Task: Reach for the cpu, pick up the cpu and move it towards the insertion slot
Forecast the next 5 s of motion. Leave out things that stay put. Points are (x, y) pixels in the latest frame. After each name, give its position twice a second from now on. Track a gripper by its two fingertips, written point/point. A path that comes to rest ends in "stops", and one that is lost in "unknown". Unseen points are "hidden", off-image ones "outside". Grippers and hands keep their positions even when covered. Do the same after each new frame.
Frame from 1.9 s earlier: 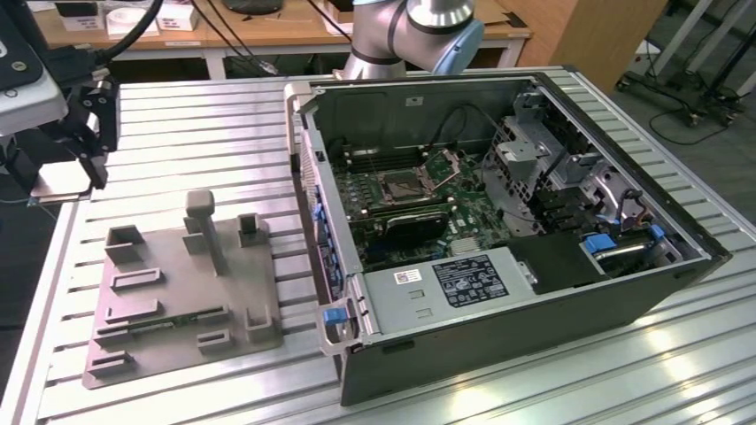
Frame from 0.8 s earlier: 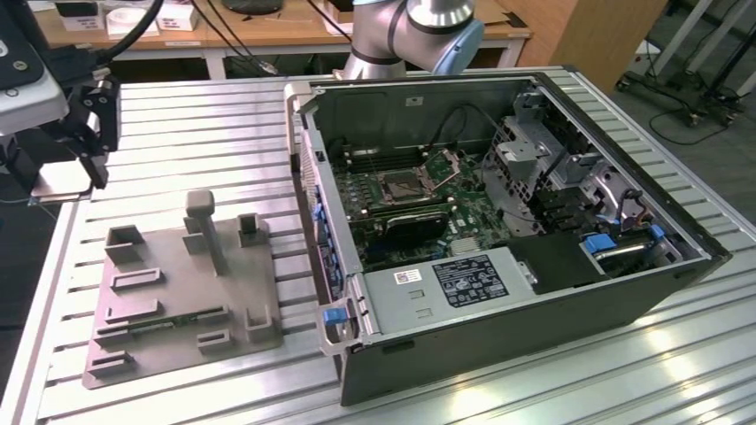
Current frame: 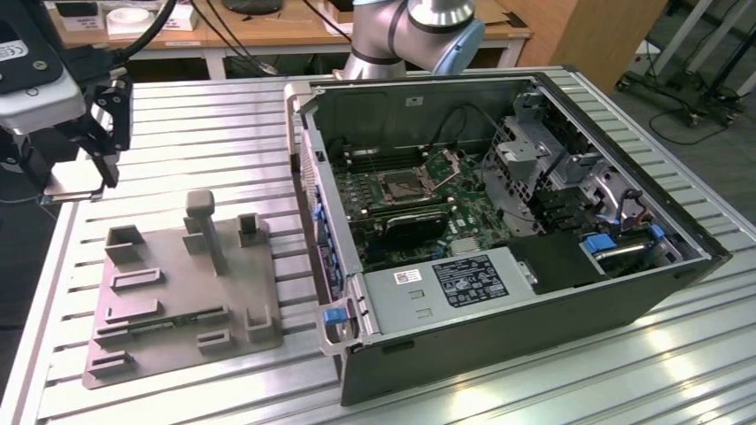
silver square CPU: (73, 181) (74, 181) (74, 179) (72, 176) (72, 172) (75, 172) (85, 171) (91, 170) (94, 167) (98, 165) (101, 162)
gripper: (113, 177)/(57, 182) (114, 177)/(57, 182) (114, 177)/(57, 181) (112, 172)/(54, 177) (111, 170)/(53, 174) (115, 169)/(58, 174) (124, 168)/(67, 173) (131, 168)/(75, 172) (133, 165)/(76, 170) (131, 160)/(74, 164) (138, 159)/(81, 163)

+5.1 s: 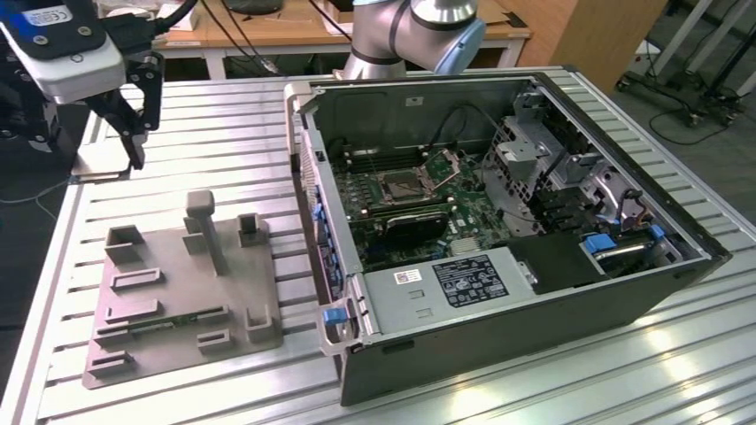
silver square CPU: (102, 162) (105, 161) (105, 161) (105, 161) (112, 161) (119, 160) (126, 159) (131, 158) (136, 158) (140, 158) (144, 157)
gripper: (141, 159)/(84, 163) (144, 159)/(87, 163) (144, 159)/(87, 163) (144, 159)/(87, 163) (150, 158)/(94, 162) (158, 158)/(102, 162) (165, 157)/(110, 161) (169, 157)/(115, 161) (174, 157)/(119, 160) (178, 156)/(123, 160) (182, 156)/(128, 159)

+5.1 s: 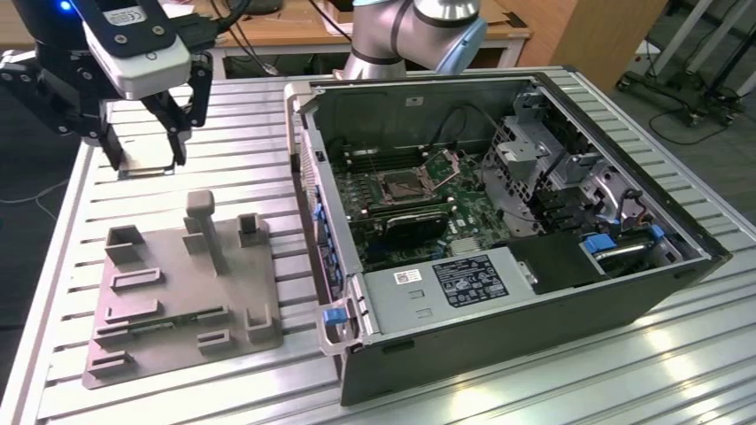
silver square CPU: (145, 157) (150, 156) (154, 156) (157, 156) (158, 156) (159, 156) (160, 156) (162, 155) stops
gripper: (183, 156)/(129, 159) (187, 155)/(133, 159) (191, 155)/(137, 159) (193, 155)/(140, 158) (194, 155)/(141, 158) (195, 155)/(142, 158) (196, 155)/(143, 158) (198, 155)/(145, 158) (200, 154)/(147, 158) stops

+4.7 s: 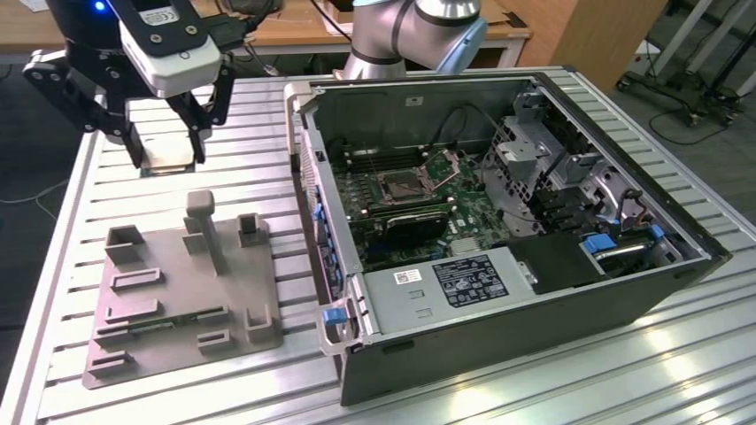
silver square CPU: (167, 155) (169, 155) (171, 155) (174, 154) (177, 153) (180, 153) (185, 153) (191, 153) (197, 152) (203, 152) (209, 151)
gripper: (203, 154)/(150, 158) (205, 154)/(152, 157) (207, 154)/(155, 157) (209, 154)/(157, 157) (212, 153)/(160, 157) (215, 153)/(163, 157) (219, 153)/(168, 156) (226, 152)/(175, 156) (232, 152)/(181, 155) (237, 151)/(186, 155) (242, 151)/(192, 154)

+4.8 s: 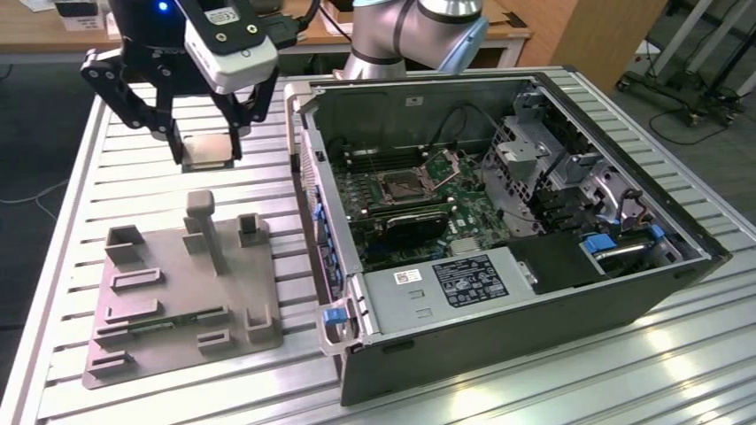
silver square CPU: (207, 151) (213, 150) (218, 150) (224, 149) (229, 149) (234, 148) (240, 148) (245, 147) (250, 146) (256, 146) (261, 146)
gripper: (240, 151)/(190, 154) (245, 151)/(196, 154) (251, 150)/(202, 153) (256, 150)/(207, 153) (261, 149)/(213, 153) (266, 149)/(218, 152) (271, 149)/(223, 152) (276, 148)/(228, 151) (281, 148)/(233, 151) (285, 147)/(239, 150) (291, 147)/(244, 150)

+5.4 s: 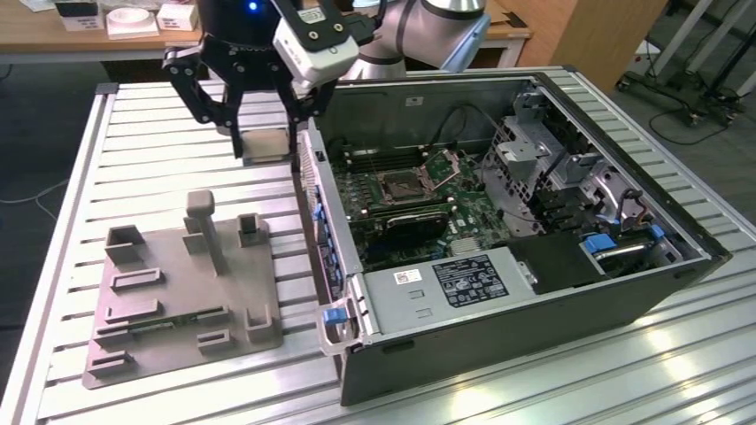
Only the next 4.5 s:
silver square CPU: (265, 145) (270, 145) (278, 145) (287, 144) (292, 143) (298, 143) (304, 143) (309, 142) (315, 141) (319, 141)
gripper: (295, 147)/(248, 150) (300, 146)/(254, 149) (305, 146)/(259, 149) (314, 145)/(269, 148) (319, 145)/(274, 147) (324, 144)/(280, 147) (330, 144)/(286, 146) (335, 143)/(292, 146) (340, 143)/(297, 146) (344, 143)/(301, 145)

